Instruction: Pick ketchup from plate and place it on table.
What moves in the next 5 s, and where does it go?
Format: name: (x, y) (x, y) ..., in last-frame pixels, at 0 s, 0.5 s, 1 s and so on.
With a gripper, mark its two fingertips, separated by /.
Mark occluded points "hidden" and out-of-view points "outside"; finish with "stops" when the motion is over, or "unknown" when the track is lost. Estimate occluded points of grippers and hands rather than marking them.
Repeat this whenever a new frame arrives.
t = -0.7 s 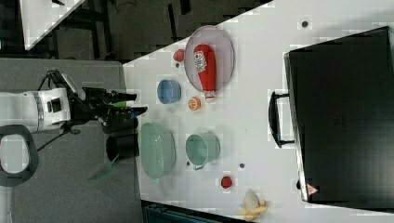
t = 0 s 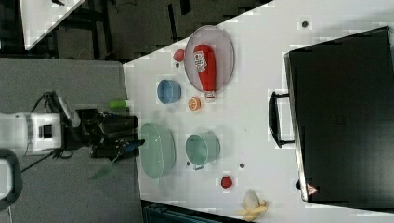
red plush ketchup bottle: (206, 70) (206, 70) (206, 70) (206, 70) (206, 67) (206, 65) (205, 62) (193, 62) (169, 62) (176, 79) (210, 111)
black robot gripper: (145, 142)/(137, 143) (169, 126)/(163, 125) (191, 108)/(185, 106) (203, 84)/(197, 83) (208, 78)/(203, 77) (213, 73)/(208, 71) (218, 68)/(213, 66) (207, 67)/(202, 66) (184, 69)/(179, 68) (191, 87)/(185, 86) (223, 120)/(218, 119)

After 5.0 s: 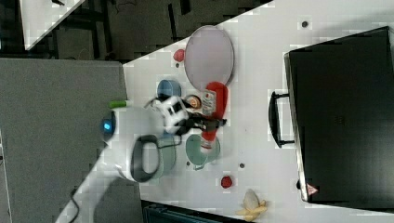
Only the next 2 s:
red plush ketchup bottle: (213, 114) (227, 124) (239, 134) stops
black robot gripper: (226, 123)/(220, 121) (236, 132)/(231, 130) (242, 140)/(237, 136) (198, 125)/(185, 113) (176, 118)/(159, 100)

